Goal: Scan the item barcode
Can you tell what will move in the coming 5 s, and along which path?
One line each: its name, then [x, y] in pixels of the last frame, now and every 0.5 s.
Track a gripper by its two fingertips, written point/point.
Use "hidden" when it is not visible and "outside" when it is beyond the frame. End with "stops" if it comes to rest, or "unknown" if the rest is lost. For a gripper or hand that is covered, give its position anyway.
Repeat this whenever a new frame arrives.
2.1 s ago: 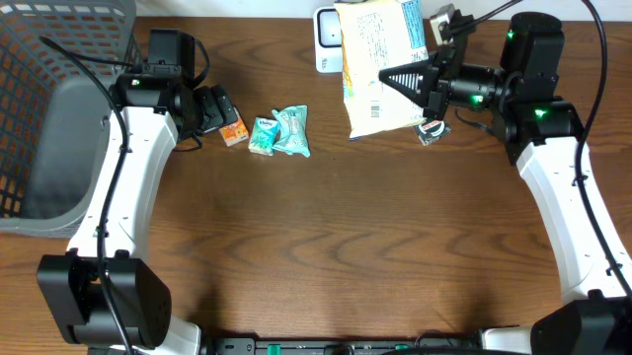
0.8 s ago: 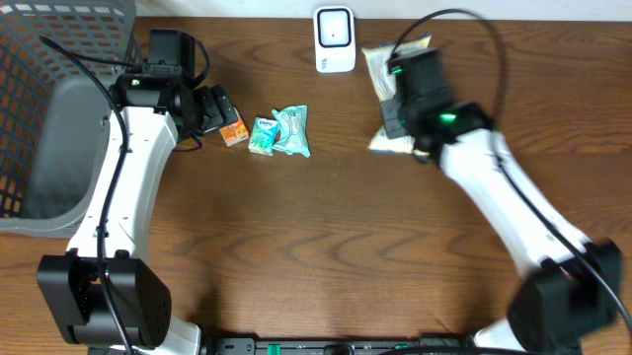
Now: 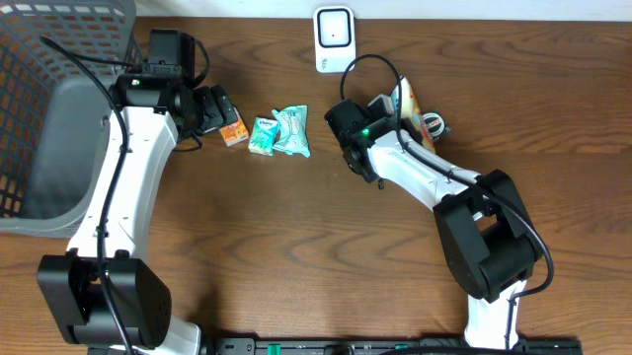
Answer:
yellow snack bag: [412, 126] [393, 142] [387, 142] [377, 147] [362, 157] [349, 165] [348, 166] [352, 167] [381, 162] [387, 161] [386, 164]
robot's right gripper: [418, 137]/[418, 137] [373, 167]/[398, 150] [355, 147]/[373, 135] [363, 139]/[365, 137] [335, 169]/[341, 165] [330, 165]/[351, 152] [347, 154]/[359, 150] [363, 158]/[368, 157] [398, 137]/[414, 134] [391, 167]/[399, 166] [377, 184]/[380, 184]

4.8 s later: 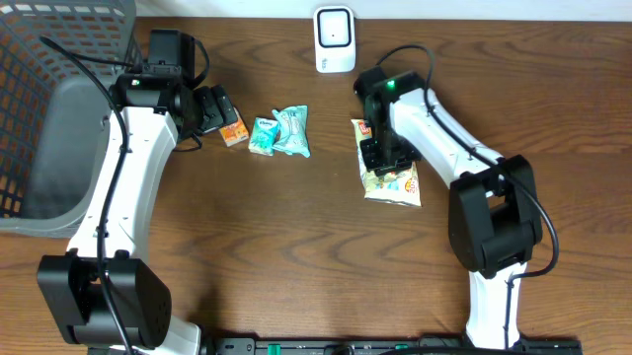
yellow snack bag: [386, 162] [386, 168] [386, 168] [381, 157] [381, 157] [381, 163] [379, 157] [377, 152] [375, 149] stops
robot's right gripper: [381, 176]/[392, 174] [377, 182]/[385, 180] [366, 143]/[388, 138] [364, 123]/[385, 120] [387, 156]/[405, 152] [378, 186]/[396, 183] [367, 157]/[390, 151] [353, 143]/[378, 139] [370, 168]/[394, 163] [352, 176]/[382, 170] [381, 129]/[426, 127]

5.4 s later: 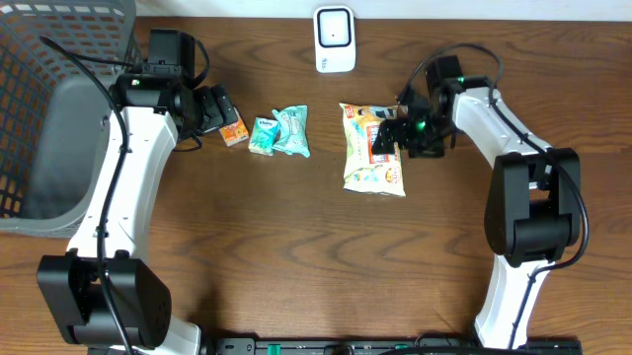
yellow snack bag: [372, 149] [366, 145] [356, 132] [363, 135] [359, 126] [350, 79] [341, 44] [333, 33] [325, 21] [414, 29] [535, 83]
robot's right gripper: [373, 151]/[406, 155] [378, 155]/[379, 155] [369, 139]/[369, 139] [371, 142]/[371, 142] [368, 145]/[368, 145] [357, 85]/[357, 85] [367, 28]/[367, 28] outside [341, 10]/[341, 10] [426, 23]/[426, 23] [564, 56]/[589, 73]

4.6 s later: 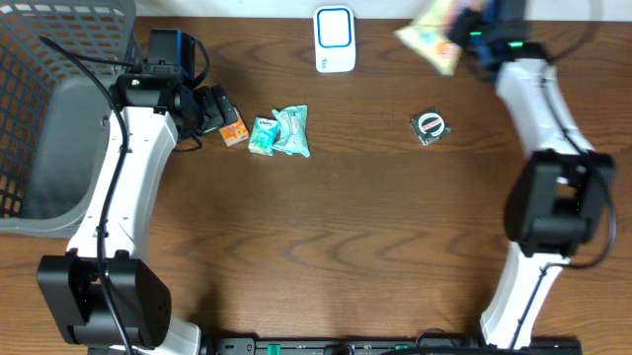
yellow snack bag: [436, 32] [560, 96] [585, 92] stops
mint green wipes packet: [291, 130] [291, 130] [291, 130] [291, 130] [291, 130] [301, 132] [323, 140] [328, 145] [333, 151] [337, 153] [338, 153]
robot's right gripper: [466, 25]/[466, 25] [563, 57]/[599, 82] [481, 58]/[501, 73] [345, 80]/[376, 85] [284, 113]/[316, 110] [310, 141]/[341, 141] [341, 127]/[368, 128] [305, 118]/[331, 123] [324, 149]/[349, 153] [336, 149]/[368, 152] [326, 143]/[373, 146]

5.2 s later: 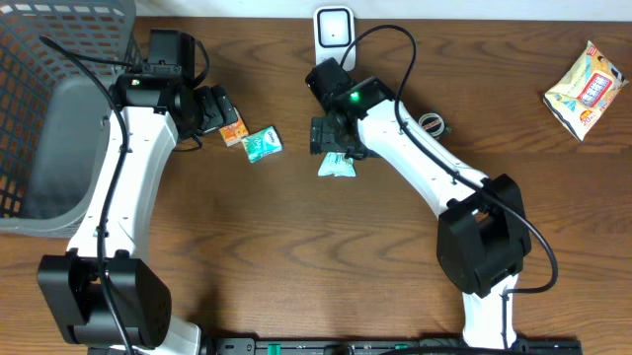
mint green wipes packet: [338, 153] [338, 153] [338, 153] [338, 153] [338, 156] [338, 158] [339, 157] [343, 153] [347, 150] stops
robot's right gripper: [323, 144]/[369, 147] [318, 140]/[365, 143] [328, 144]/[365, 148] [332, 154]/[353, 157] [342, 156]/[343, 156] [329, 141]/[330, 142] [314, 155]/[341, 152] [306, 173]/[332, 166] [320, 161]/[343, 156] [331, 157]/[352, 153] [335, 151]/[339, 150]

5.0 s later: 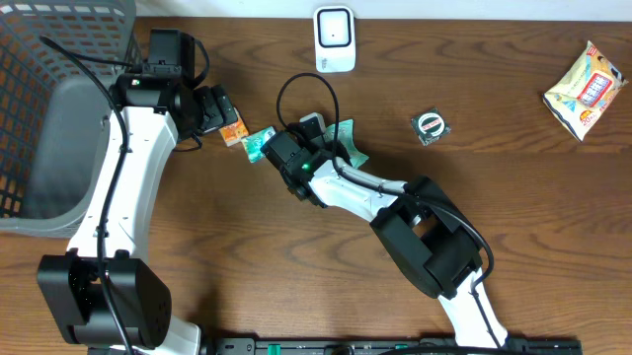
mint green wipes packet: [347, 145] [347, 153] [333, 152] [346, 172] [357, 166] stops
robot's right gripper: [335, 151]/[339, 150] [342, 145]/[342, 145] [330, 151]/[331, 151] [345, 168]/[346, 169] [381, 151]/[389, 159] [377, 186]/[383, 189] [382, 178]/[383, 178] [322, 174]/[324, 174] [312, 178]/[312, 178] [320, 174]/[320, 174] [362, 185]/[362, 185]

